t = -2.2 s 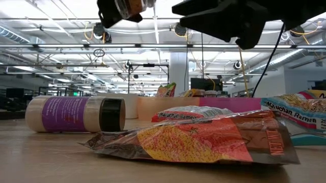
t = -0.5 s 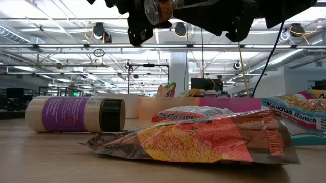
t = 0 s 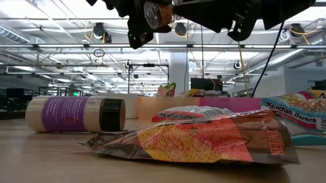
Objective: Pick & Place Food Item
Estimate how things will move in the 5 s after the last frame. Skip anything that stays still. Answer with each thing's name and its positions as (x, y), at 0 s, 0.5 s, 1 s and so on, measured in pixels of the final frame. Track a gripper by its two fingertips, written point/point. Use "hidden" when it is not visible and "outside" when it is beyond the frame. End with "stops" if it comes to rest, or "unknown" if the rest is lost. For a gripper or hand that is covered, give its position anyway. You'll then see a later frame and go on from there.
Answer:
small clear spice jar: (164, 13) (163, 15) (164, 16) (164, 16) (164, 26) (177, 33) (194, 37) (208, 54) (216, 81) (216, 89) (212, 89)
robot's left gripper: (170, 29)/(169, 6) (169, 30)/(169, 7) (172, 29)/(172, 1) (167, 30)/(165, 2) (159, 17)/outside outside outside outside outside (142, 20)/(145, 12) (154, 26)/(157, 19)
robot's right gripper: (174, 8)/(165, 2) (173, 9)/(166, 3) (174, 11)/(166, 5) (174, 12)/(166, 7) (173, 20)/(166, 14) (177, 31)/(172, 24) (195, 24)/(192, 22) (204, 47)/(204, 48) (213, 80)/(214, 81) (214, 84)/(216, 85) (210, 83)/(211, 84)

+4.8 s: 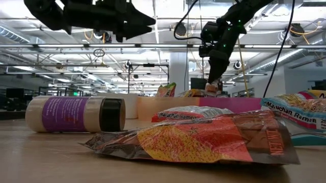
robot's right gripper: (209, 82)/(210, 83) (208, 85)/(209, 86) (201, 95)/(202, 96) (196, 99)/(197, 100) (195, 105)/(196, 105) (194, 105)/(194, 105) (193, 101)/(194, 100) (203, 100)/(200, 99) (206, 112)/(201, 108) (212, 115)/(207, 111) (214, 115)/(210, 112)

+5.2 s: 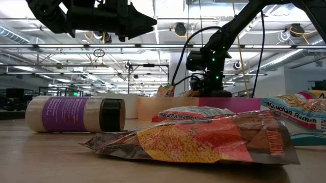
robot's right gripper: (216, 115)/(212, 113) (220, 114)/(216, 111) (229, 99)/(224, 97) (236, 88)/(229, 85) (232, 94)/(224, 94) (232, 98)/(224, 98) (233, 103)/(223, 102) (235, 104)/(221, 103) (235, 107)/(221, 106) (231, 109)/(225, 108) (224, 100)/(221, 99)

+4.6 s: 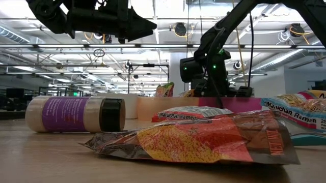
pink plastic bin: (230, 109) (230, 109) (230, 109) (230, 109) (230, 109) (230, 109) (231, 108) (230, 108) (223, 109) (218, 109) (218, 109)
orange plastic bin: (168, 109) (168, 109) (168, 109) (168, 109) (168, 109) (168, 109) (168, 109) (167, 109) (160, 109) (154, 109) (154, 109)
white plastic bin: (117, 106) (117, 106) (117, 106) (117, 106) (117, 106) (117, 106) (117, 106) (117, 106) (113, 106) (110, 106) (110, 106)
robot's left gripper: (153, 32)/(157, 26) (153, 32)/(157, 26) (153, 32)/(157, 26) (153, 32)/(157, 26) (154, 32)/(157, 26) (154, 37)/(155, 31) stops
robot's right gripper: (229, 108)/(226, 108) (224, 98)/(220, 97) (222, 93)/(213, 89) (225, 87)/(217, 84) (236, 97)/(225, 94) (239, 108)/(227, 105) (240, 114)/(228, 112) (236, 114)/(228, 112) (222, 108)/(218, 107) (217, 103)/(213, 100) (200, 82)/(198, 80)

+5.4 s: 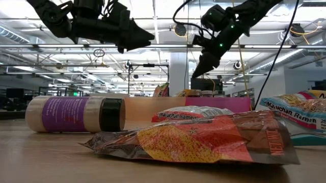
orange plastic bin: (154, 109) (154, 109) (154, 109) (154, 109) (154, 109) (155, 108) (157, 107) (161, 104) (161, 108) stops
robot's left gripper: (151, 43)/(155, 37) (151, 45)/(154, 40) (149, 58)/(149, 53) (144, 78)/(141, 70) (155, 105)/(155, 101) (164, 101)/(164, 99) (167, 98)/(169, 96) (171, 93)/(173, 92) (174, 90)/(175, 87) (179, 50)/(179, 43) (165, 38)/(167, 32)
robot's right gripper: (192, 77)/(193, 75) (185, 70)/(188, 69) (187, 71)/(190, 71) (188, 72)/(190, 72) (204, 75)/(201, 80) (215, 89)/(210, 92) (219, 99)/(216, 96) (223, 102)/(220, 98) (221, 98)/(216, 96) (206, 66)/(206, 66) (209, 76)/(214, 78)

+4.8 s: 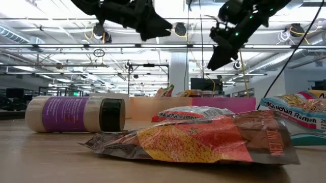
robot's left gripper: (170, 35)/(171, 29) (164, 42)/(165, 36) stops
robot's right gripper: (208, 68)/(211, 69) (207, 88)/(212, 89) (215, 96)/(223, 95) (214, 109)/(222, 107) (211, 112)/(219, 109) (207, 111)/(215, 111) (211, 113)/(213, 109) (203, 110)/(200, 103) (205, 112)/(201, 106) (211, 113)/(206, 108) (215, 104)/(208, 99)

